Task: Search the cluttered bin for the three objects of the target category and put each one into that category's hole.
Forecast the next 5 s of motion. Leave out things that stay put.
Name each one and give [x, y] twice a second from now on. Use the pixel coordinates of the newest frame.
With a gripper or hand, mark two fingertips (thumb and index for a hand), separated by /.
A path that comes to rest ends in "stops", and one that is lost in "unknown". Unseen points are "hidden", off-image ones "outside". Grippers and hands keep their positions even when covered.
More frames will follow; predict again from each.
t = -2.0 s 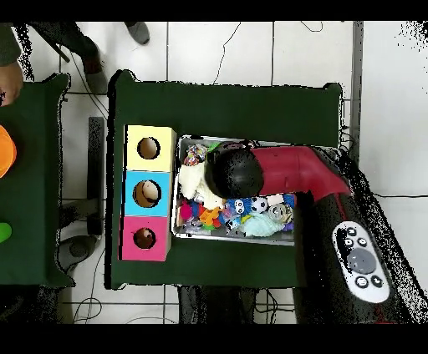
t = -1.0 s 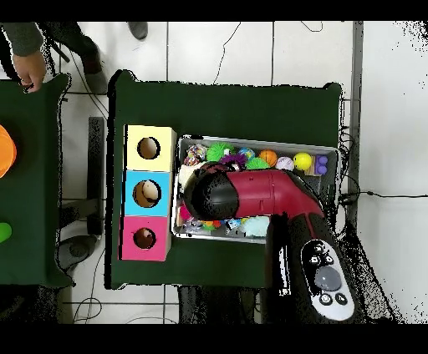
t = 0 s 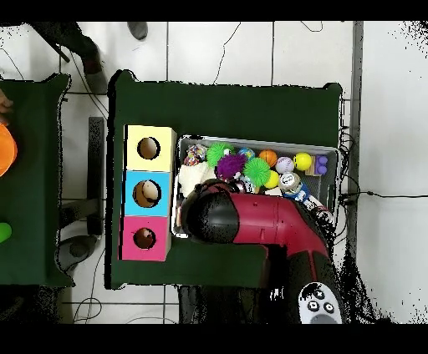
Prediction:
small yellow plush toy: hidden hidden hidden hidden hidden hidden [173, 227] [174, 231] [172, 233] [169, 234] [162, 233]
human hand: [3, 112]/[8, 124] [8, 117]/[20, 124] outside outside outside outside [0, 143]/[5, 154] [3, 146]/[15, 157] [28, 136]/[38, 143] [11, 122]/[17, 129] outside
gripper: [225, 186]/[226, 186] [221, 194]/[221, 194] [198, 202]/[199, 202] [166, 214]/[167, 214] [151, 219]/[152, 219] [163, 222]/[164, 222] [180, 225]/[180, 225] [184, 232]/[185, 232] [185, 234]/[185, 234] [183, 233]/[183, 233] [171, 231]/[171, 231]

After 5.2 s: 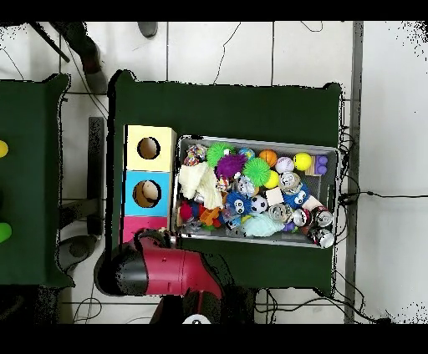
small yellow plush toy: [158, 232] [148, 234] [141, 237] [137, 240] [135, 239] [141, 233] [147, 226] hidden [194, 211] stops
gripper: [168, 231]/[169, 231] [161, 232]/[161, 232] [156, 235]/[156, 235] [147, 238]/[147, 238] [143, 235]/[143, 235] [145, 233]/[146, 233] [164, 220]/[164, 220] [173, 216]/[187, 218] [168, 220]/[182, 221] [167, 219]/[181, 221] [189, 208]/[203, 211]

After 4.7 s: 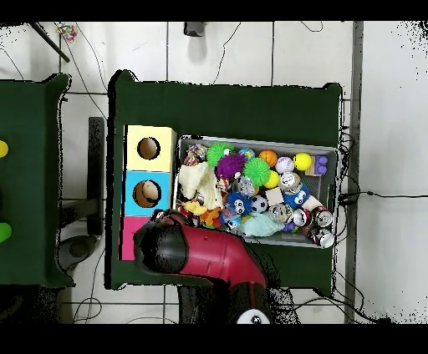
gripper: [173, 214]/[188, 217] [194, 208]/[209, 212] [200, 207]/[214, 209] [207, 201]/[221, 203] [214, 201]/[227, 203] [211, 197]/[224, 198] [199, 194]/[213, 194] [195, 192]/[208, 192] [205, 189]/[218, 190] [214, 189]/[227, 191] [208, 191]/[221, 192]

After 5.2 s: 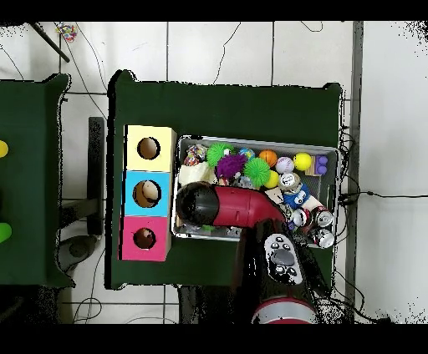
gripper: [203, 191]/[216, 192] [192, 197]/[205, 198] [187, 201]/[200, 202] [188, 202]/[201, 203] [193, 207]/[205, 207] [200, 203]/[200, 203] [201, 203]/[201, 203] [207, 201]/[208, 201] [219, 197]/[219, 197] [226, 189]/[226, 189] [226, 190]/[226, 190]

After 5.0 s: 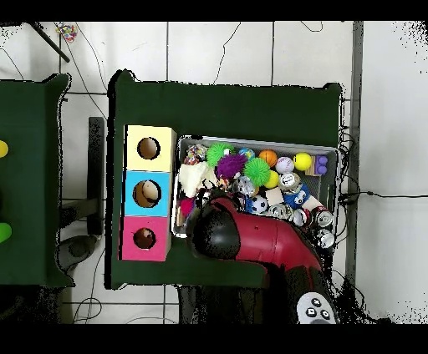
small yellow plush toy: hidden hidden hidden hidden [197, 237] [167, 250] [136, 257] [136, 252] [144, 240] hidden hidden
gripper: [226, 190]/[226, 190] [213, 195]/[213, 195] [200, 208]/[200, 208] [196, 223]/[196, 223] [204, 234]/[205, 234] [176, 246]/[176, 246] [141, 254]/[141, 254] [137, 249]/[137, 249] [154, 245]/[154, 245] [168, 226]/[168, 226] [171, 213]/[171, 213]

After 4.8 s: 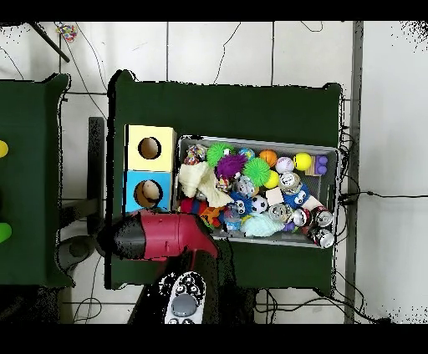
gripper: [172, 214]/[172, 214] [168, 211]/[168, 211] [163, 205]/[163, 205] [163, 190]/[163, 190] [176, 185]/[176, 185] [184, 196]/[184, 196] [182, 203]/[182, 203] [177, 209]/[177, 209] [163, 215]/[163, 215] [164, 223]/[164, 223] [181, 227]/[181, 227]

